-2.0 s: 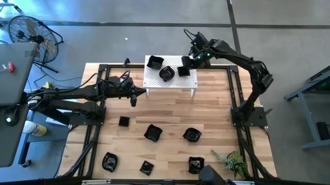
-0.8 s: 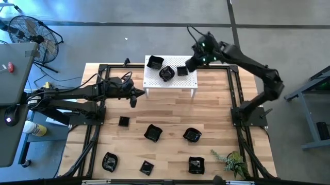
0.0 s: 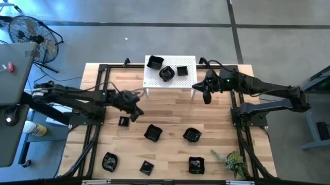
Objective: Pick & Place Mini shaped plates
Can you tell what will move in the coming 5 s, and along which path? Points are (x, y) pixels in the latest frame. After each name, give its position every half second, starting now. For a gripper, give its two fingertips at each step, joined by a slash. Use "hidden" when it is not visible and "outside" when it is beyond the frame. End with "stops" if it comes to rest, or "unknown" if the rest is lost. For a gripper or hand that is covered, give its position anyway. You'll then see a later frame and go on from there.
black wavy-edged plate: (153, 133) (153, 133) (153, 133) (152, 120) (151, 106) (150, 92) (150, 65) (153, 63) (155, 61) stops
robot's left gripper: (143, 113)/(144, 114) (145, 118)/(147, 121) (151, 123)/(153, 126) (150, 124)/(150, 125) (150, 123)/(150, 123) (148, 80)/(148, 80) (148, 51)/(148, 51) (152, 53)/(152, 53) (150, 52)/(151, 52) (151, 52)/(152, 53) (150, 51)/(150, 51)

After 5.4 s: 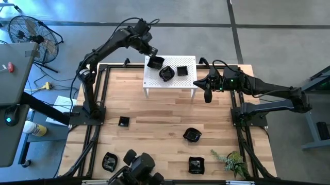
black rounded plate: (192, 135) (192, 135) (192, 135) (192, 135) (192, 136) (187, 128) (179, 106) (171, 84) (166, 72) stops
robot's left gripper: (151, 53)/(151, 53) (158, 51)/(158, 51) (154, 79)/(154, 79) (145, 91)/(145, 91) (144, 95)/(144, 95) (143, 95)/(143, 95) (136, 91)/(136, 91) (133, 89)/(133, 89) (132, 87)/(132, 87) (132, 86)/(132, 86) (133, 91)/(133, 91)
robot's right gripper: (193, 83)/(193, 83) (195, 89)/(195, 88) (197, 116)/(198, 114) (191, 129)/(191, 125) (191, 131)/(191, 129) (189, 131)/(189, 131) (177, 113)/(177, 113) (179, 69)/(179, 69) (172, 73)/(172, 73) (175, 73)/(176, 74) (174, 76)/(174, 76)

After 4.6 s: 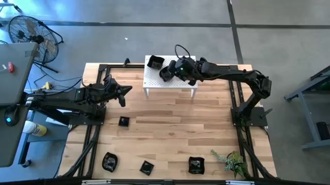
small black square plate: (147, 168) (147, 168) (147, 168) (147, 168) (147, 168) (147, 168) (147, 168) (147, 170) (147, 171) (147, 171) (151, 155)
robot's left gripper: (132, 87)/(132, 87) (133, 93)/(133, 93) (139, 113)/(139, 113) (147, 139)/(147, 141) (153, 162)/(152, 167) (151, 160)/(151, 165) (148, 162)/(148, 164) (148, 163)/(148, 166) (146, 164)/(145, 169) (146, 165)/(146, 167) (147, 152)/(147, 152)
robot's right gripper: (174, 73)/(176, 74) (172, 79)/(172, 79) (184, 89)/(184, 88) (194, 89)/(194, 89) stops

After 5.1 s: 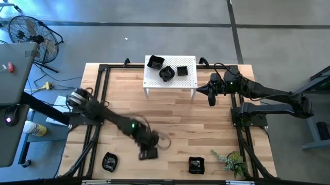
small black square plate: (152, 153) (173, 114) (177, 112) (177, 115) stops
robot's left gripper: (150, 148)/(150, 149) (171, 113)/(171, 113) (172, 115)/(173, 115) (171, 116)/(173, 116) (164, 105)/(164, 105) (151, 104)/(151, 104) (145, 100)/(145, 100) (145, 103)/(145, 103) stops
robot's right gripper: (196, 90)/(196, 90) (196, 90)/(196, 90) (196, 89)/(196, 89) (197, 90)/(197, 90) (194, 99)/(194, 99) (187, 110)/(190, 109) (181, 114)/(184, 114) (182, 115)/(183, 116) (181, 111)/(181, 111) (183, 113)/(185, 113) (180, 115)/(181, 115)

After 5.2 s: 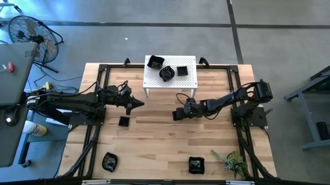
small black square plate: (178, 116) (176, 97) (181, 76) (181, 70) stops
robot's right gripper: (180, 115)/(180, 115) (176, 101)/(177, 101) (185, 72)/(186, 72) (185, 70)/(186, 70) (184, 67)/(186, 67) (183, 68)/(184, 67) (182, 74)/(184, 71) (182, 75)/(183, 74) (183, 76)/(183, 73) (182, 72)/(182, 72) (183, 72)/(183, 71)

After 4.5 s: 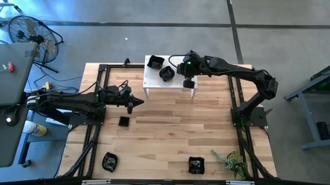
robot's right gripper: (182, 72)/(182, 72) (183, 72)/(183, 71) (182, 76)/(183, 73) (182, 74)/(183, 74) (182, 73)/(183, 72) (181, 74)/(182, 72) (183, 70)/(183, 70) (182, 71)/(183, 69) (181, 81)/(181, 81) (193, 134)/(194, 132) (197, 158)/(197, 154)

